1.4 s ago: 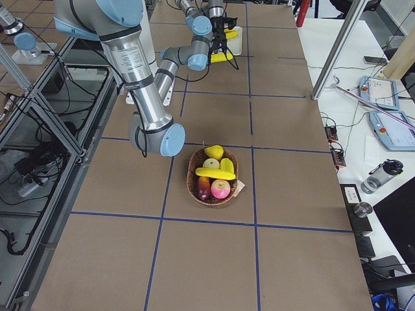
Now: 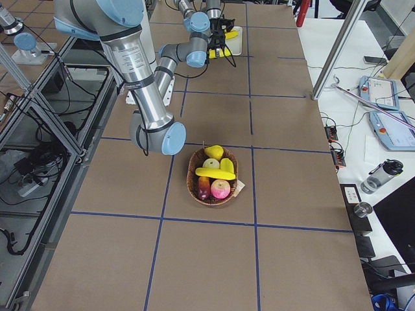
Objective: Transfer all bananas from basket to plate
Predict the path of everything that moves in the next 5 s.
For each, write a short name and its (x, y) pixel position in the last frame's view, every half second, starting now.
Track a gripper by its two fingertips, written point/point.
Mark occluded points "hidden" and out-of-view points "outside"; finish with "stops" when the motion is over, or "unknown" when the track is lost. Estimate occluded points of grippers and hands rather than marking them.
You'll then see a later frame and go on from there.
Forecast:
yellow banana: (217, 54) (220, 48) (223, 42) (225, 37) (226, 38) (226, 39) stops
robot's left gripper: (215, 60)/(217, 58) (218, 61)/(220, 60) (229, 51)/(231, 52) (226, 42)/(228, 43) (225, 39)/(227, 42) (225, 38)/(228, 43) (224, 35)/(228, 40) (226, 36)/(230, 40) stops
robot's right gripper: (207, 48)/(208, 61) (207, 45)/(207, 61) (205, 50)/(206, 66) (207, 55)/(207, 72) (208, 58)/(208, 74) (210, 61)/(209, 77) (212, 85)/(210, 101) (206, 117)/(202, 133) (206, 145)/(201, 163) (208, 160)/(202, 177) (208, 163)/(203, 180)

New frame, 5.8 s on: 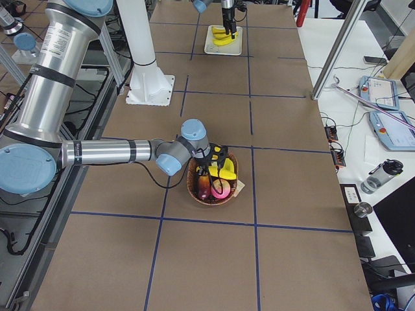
yellow banana: (217, 173) (225, 158) (232, 120) (230, 85) (221, 67) (218, 62) (215, 57) (214, 56) (214, 55) (214, 54) (218, 49)
robot's left gripper: (227, 37)/(232, 40) (227, 37)/(232, 40) (227, 38)/(232, 42) (225, 43)/(231, 46) (221, 47)/(227, 47) (218, 52)/(224, 51) (215, 56)/(221, 56) (214, 57)/(219, 56) (213, 58)/(218, 58) stops
robot's right gripper: (210, 166)/(208, 173) (215, 153)/(213, 161) (228, 114)/(227, 122) (219, 80)/(219, 87) (212, 64)/(212, 70) (209, 59)/(209, 66) (205, 53)/(205, 60) (204, 53)/(204, 59) (204, 53)/(204, 59) (204, 52)/(204, 59) (203, 45)/(204, 61)

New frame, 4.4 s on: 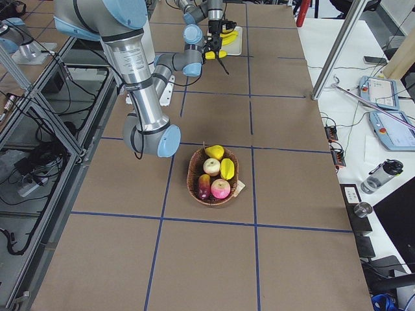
yellow banana: (213, 55) (217, 50) (220, 46) (224, 41) (224, 43) (224, 46) stops
robot's left gripper: (213, 59)/(217, 59) (214, 60)/(216, 59) (223, 56)/(225, 57) (228, 46)/(230, 48) (226, 42)/(228, 44) (226, 44)/(227, 46) (226, 39)/(230, 46) (232, 24)/(235, 31) outside/(235, 7) outside outside
robot's right gripper: (204, 52)/(204, 59) (203, 46)/(204, 61) (205, 46)/(206, 63) (211, 55)/(211, 72) (220, 68)/(219, 84) (227, 72)/(225, 89) (233, 86)/(233, 102) (240, 118)/(244, 134) (234, 160)/(240, 181) (227, 179)/(232, 203) (221, 187)/(225, 211)

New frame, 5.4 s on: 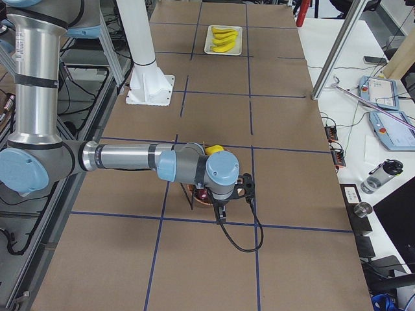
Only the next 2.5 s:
robot's right gripper: (216, 194)/(219, 218) (214, 202)/(216, 227) (216, 203)/(215, 228) stops

